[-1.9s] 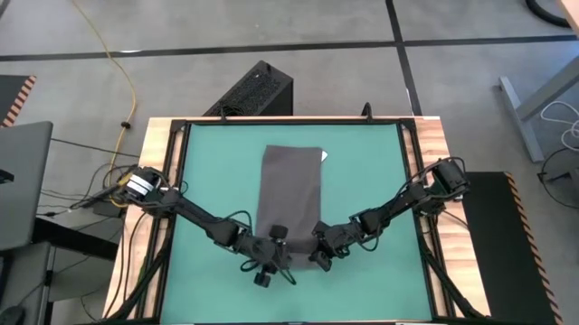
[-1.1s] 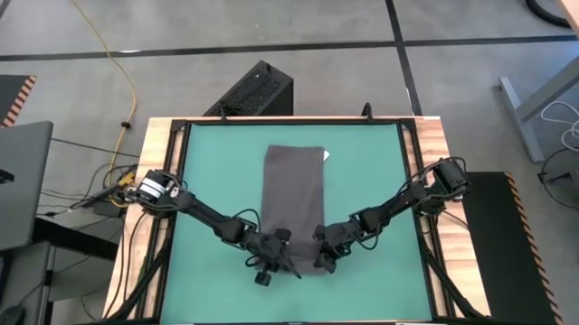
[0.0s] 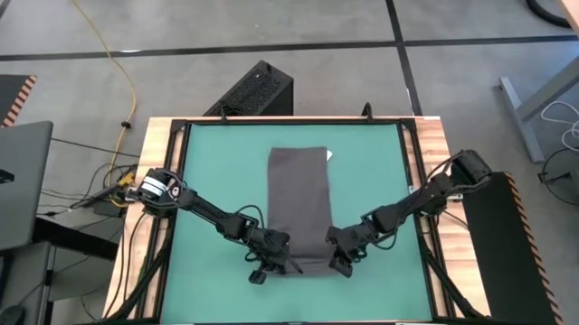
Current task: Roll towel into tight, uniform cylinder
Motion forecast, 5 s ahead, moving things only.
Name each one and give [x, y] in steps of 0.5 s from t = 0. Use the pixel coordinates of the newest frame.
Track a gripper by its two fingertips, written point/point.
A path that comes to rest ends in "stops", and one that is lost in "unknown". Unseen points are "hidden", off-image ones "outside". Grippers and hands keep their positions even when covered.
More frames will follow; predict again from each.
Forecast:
robot's left gripper: [279, 275]/[279, 275] [280, 272]/[280, 272] [279, 274]/[279, 274] [283, 269]/[283, 269] [287, 263]/[287, 263] [289, 261]/[289, 261] [291, 270]/[291, 270] [294, 277]/[294, 277] [304, 265]/[298, 275] [314, 275]/[310, 281] [313, 265]/[313, 266]
robot's right gripper: [331, 270]/[332, 267] [334, 266]/[335, 262] [335, 265]/[335, 256] [328, 276]/[327, 264] [323, 285]/[320, 273] [322, 271]/[322, 261] [328, 285]/[328, 283] [329, 276]/[329, 275] [326, 271]/[326, 269] stops

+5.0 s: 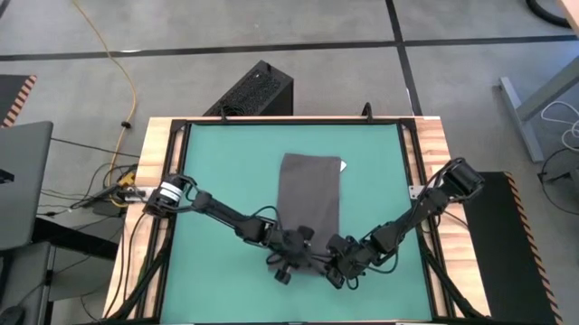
robot's left gripper: [313, 265]/[313, 266] [312, 264]/[312, 265] [311, 265]/[311, 265] [310, 258]/[310, 258] [311, 256]/[311, 256] [297, 256]/[297, 256] [280, 262]/[280, 262] [285, 271]/[281, 275] [281, 247]/[275, 257] [270, 253]/[264, 264] [285, 252]/[281, 261]
robot's right gripper: [325, 270]/[326, 267] [325, 268]/[327, 265] [331, 251]/[336, 244] [326, 273]/[325, 263] [324, 262]/[325, 252] [327, 264]/[330, 255] [327, 267]/[330, 259] [325, 263]/[328, 255] [325, 261]/[328, 253] [324, 259]/[327, 251] [322, 256]/[326, 248]

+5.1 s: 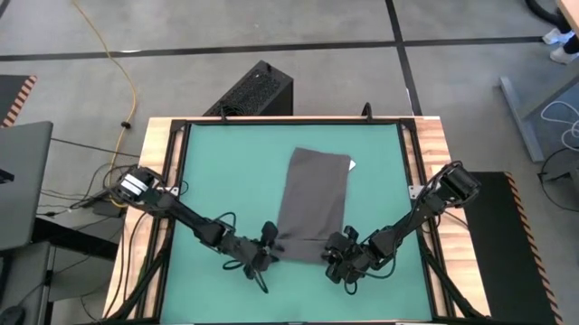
gray towel: [314, 207] [316, 206] [313, 210] [311, 215] [308, 219] [308, 220] [308, 220] [308, 220] [312, 223] [316, 226] [317, 226]
robot's left gripper: [285, 251]/[281, 260] [281, 244]/[277, 253] [278, 252]/[277, 254] [269, 263]/[268, 264] stops
robot's right gripper: [322, 256]/[326, 248] [322, 256]/[326, 248] [323, 264]/[326, 256] [328, 275]/[330, 266] [318, 280]/[318, 270] [321, 287]/[320, 275] [316, 283]/[315, 271] [318, 284]/[317, 273] [325, 291]/[325, 279] [326, 292]/[327, 282] [324, 289]/[324, 287]

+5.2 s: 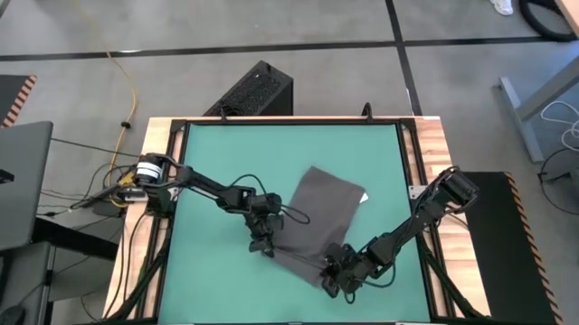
gray towel: [318, 225] [320, 225] [322, 225] [324, 224] [327, 223] [327, 221] [323, 218] [318, 215] [317, 209] [317, 203] [317, 203]
robot's left gripper: [269, 255]/[268, 256] [270, 237]/[269, 240] [284, 267]/[280, 272] [298, 260]/[297, 262] [297, 253]/[297, 253] [296, 250]/[296, 250] [293, 251]/[293, 251] [291, 250]/[291, 250] [292, 242]/[292, 242] [292, 235]/[292, 235] [292, 235]/[292, 235]
robot's right gripper: [326, 279]/[326, 279] [328, 273]/[329, 272] [327, 269]/[327, 269] [327, 269]/[327, 268] [322, 270]/[325, 267] [327, 252]/[330, 246] [325, 206]/[330, 202] [316, 195]/[321, 190] [325, 200]/[329, 194] [318, 229]/[322, 223] [318, 225]/[322, 219]

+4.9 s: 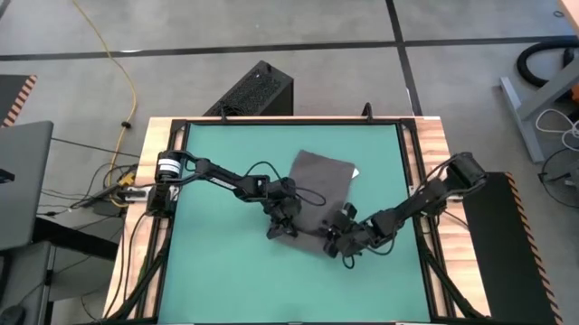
robot's left gripper: [292, 235]/[292, 235] [292, 236]/[292, 236] [291, 236]/[291, 236] [290, 237]/[290, 237] [290, 238]/[290, 238] [290, 238]/[290, 238] [289, 239]/[289, 239] [285, 231]/[284, 233] [278, 232]/[275, 236] [285, 237]/[279, 245] [294, 235]/[285, 247]
robot's right gripper: [318, 229]/[321, 222] [322, 223]/[327, 217] [324, 227]/[328, 220] [323, 252]/[325, 242] [321, 252]/[323, 236] [317, 258]/[318, 243] [320, 260]/[322, 245] [323, 256]/[324, 253] [323, 260]/[325, 257] stops

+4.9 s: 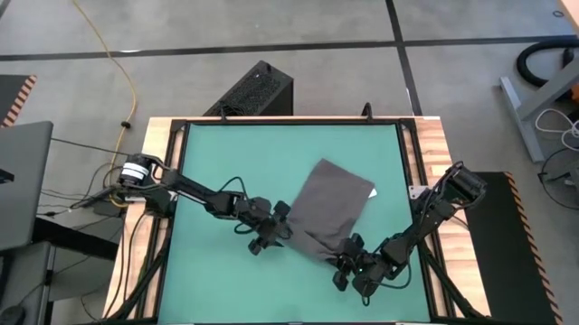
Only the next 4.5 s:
robot's left gripper: [293, 233]/[285, 246] [291, 227]/[284, 239] [288, 229]/[283, 238] [279, 241]/[279, 242] [276, 230]/[275, 233] [272, 225]/[270, 231] [273, 222]/[271, 229] [282, 236]/[277, 242] [293, 234]/[288, 240] [299, 230]/[295, 237]
robot's right gripper: [325, 260]/[327, 258] [326, 261]/[327, 259] [330, 260]/[331, 258] [332, 258]/[334, 256] [327, 250]/[330, 247] [326, 246]/[331, 242] [327, 244]/[335, 238] stops

